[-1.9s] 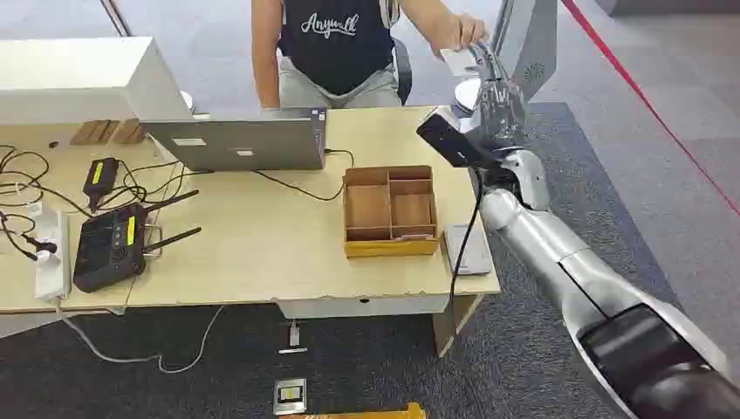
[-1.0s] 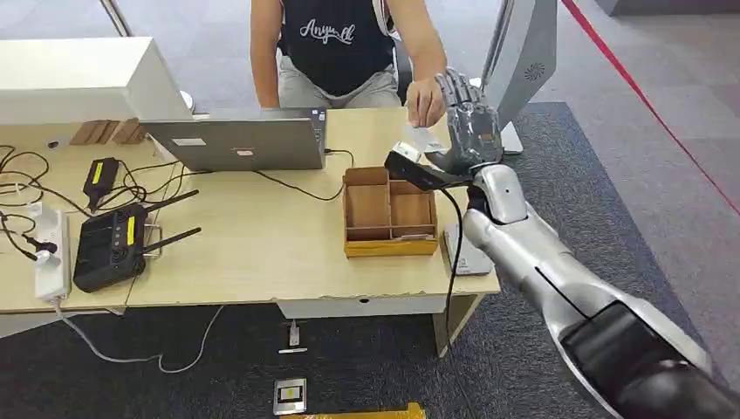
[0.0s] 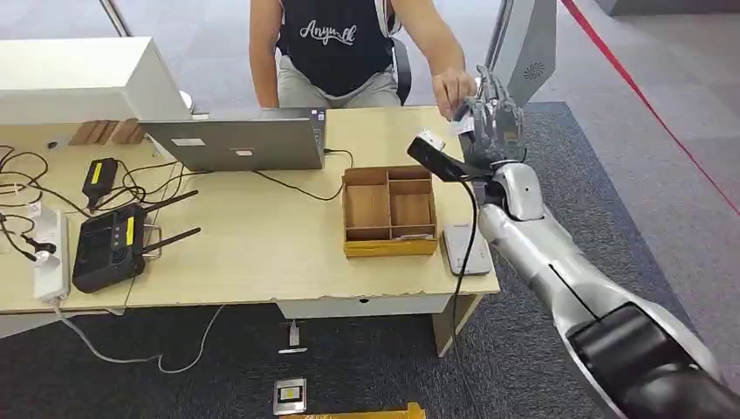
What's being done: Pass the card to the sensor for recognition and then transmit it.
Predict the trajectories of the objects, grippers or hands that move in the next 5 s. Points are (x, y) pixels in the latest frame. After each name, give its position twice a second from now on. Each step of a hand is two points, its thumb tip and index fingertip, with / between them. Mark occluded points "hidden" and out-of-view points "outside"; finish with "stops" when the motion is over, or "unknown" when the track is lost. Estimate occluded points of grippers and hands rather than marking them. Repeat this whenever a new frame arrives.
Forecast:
white card: (464, 122) (469, 127) (478, 144) (503, 185) (508, 211) (513, 237) (516, 248) (520, 252) (529, 239) (530, 226) (511, 238)
robot hand: (465, 130)/(457, 113) (468, 139)/(461, 123) (477, 156)/(471, 142) (498, 195)/(496, 179) (504, 220)/(503, 205) (509, 245)/(510, 230) (512, 256)/(511, 242) (515, 259)/(514, 246) (524, 247)/(524, 232) (526, 235)/(525, 219) (508, 247)/(506, 231)
human hand on the right: (446, 115)/(456, 112) (413, 127)/(422, 129) (407, 126)/(416, 127) stops

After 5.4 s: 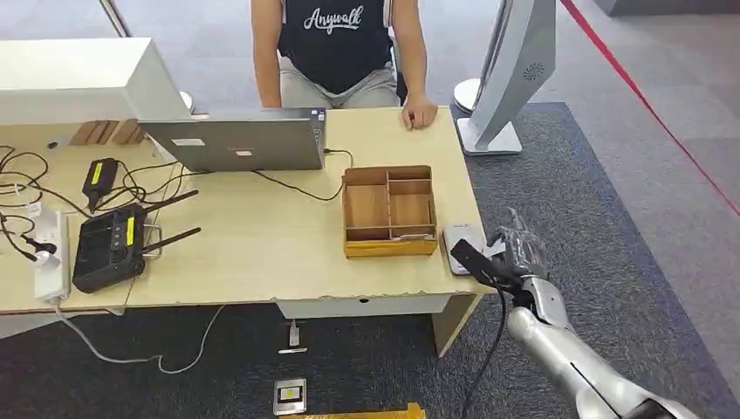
white card: (496, 248) (498, 249) (502, 250) (493, 186) (484, 132) (466, 122) (436, 110) (425, 120) (421, 127) stops
robot hand: (494, 256)/(490, 241) (496, 258)/(492, 243) (500, 259)/(496, 244) (492, 196)/(488, 179) (483, 144)/(478, 125) (466, 133)/(459, 115) (438, 119)/(429, 105) (428, 137)/(434, 81) (427, 141)/(429, 66) (395, 197)/(410, 123) (417, 229)/(425, 163)
human hand on the right: (407, 126)/(416, 126) (407, 126)/(416, 126) (407, 126)/(416, 126) (415, 105)/(425, 111) (427, 93)/(436, 104) (442, 112)/(453, 120) (422, 112)/(435, 106) (416, 119)/(432, 115) (421, 122)/(432, 125) (410, 122)/(436, 138) (410, 123)/(438, 141)

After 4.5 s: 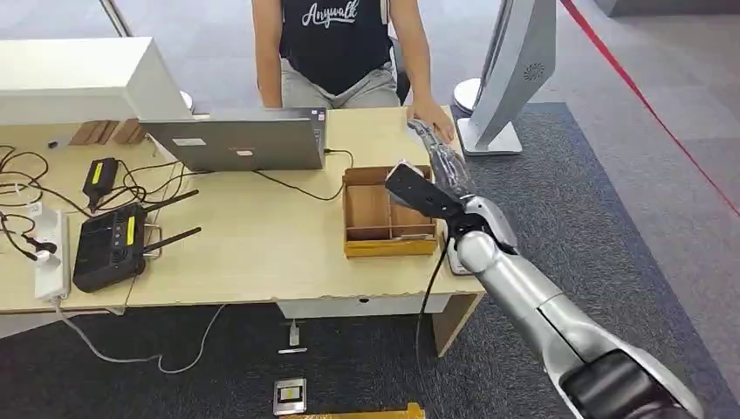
robot hand: (395, 197)/(410, 123) (417, 229)/(425, 163) (415, 245)/(421, 179) (420, 251)/(427, 191) (421, 244)/(431, 184) (415, 247)/(423, 189) (412, 250)/(419, 194) stops
human hand on the left: outside (302, 106)/(293, 116) (274, 91)/(262, 101) stops

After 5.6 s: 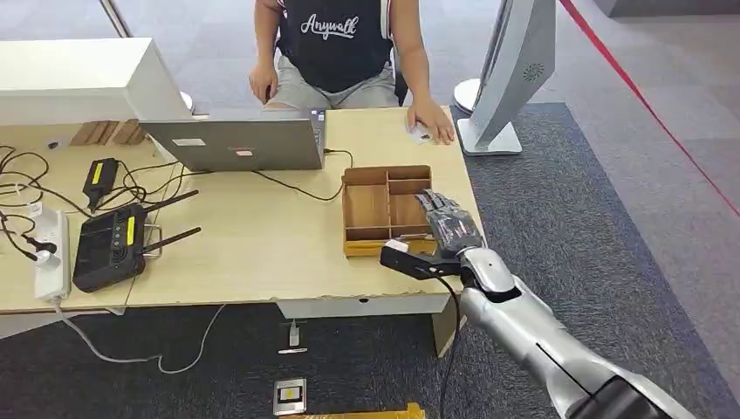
brown patterned card: (413, 237) (413, 237) (409, 233) (409, 230) (419, 204) (431, 168) (430, 151) (421, 133) (409, 113) (410, 118) hidden
robot hand: (410, 249)/(416, 194) (410, 249)/(415, 194) (413, 240)/(414, 223) (412, 236)/(411, 222) (423, 208)/(416, 195) (436, 169)/(425, 154) (437, 151)/(426, 135) (427, 133)/(416, 119) (414, 115)/(405, 102) (415, 120)/(406, 108) (417, 111)/(409, 98)
human hand on the right: (410, 126)/(436, 142) (410, 126)/(436, 142) (410, 126)/(436, 142) (410, 126)/(436, 142) (411, 126)/(435, 140) (413, 122)/(432, 133) (403, 101)/(417, 121) (393, 105)/(411, 116) (394, 111)/(412, 117) stops

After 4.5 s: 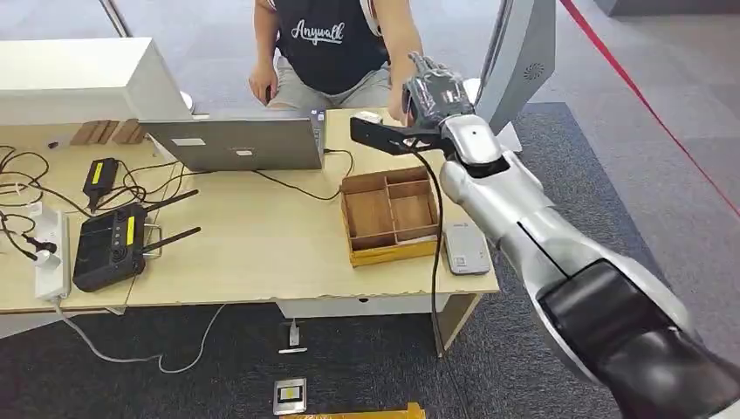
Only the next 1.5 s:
brown patterned card: (410, 118) hidden hidden (377, 159)
robot hand: (415, 120)/(406, 108) (417, 111)/(409, 98) (471, 122)/(473, 83) (524, 132)/(537, 68)
human hand on the right: (399, 118)/(414, 119) (398, 113)/(413, 117) (392, 131)/(405, 139) (387, 148)/(397, 161)

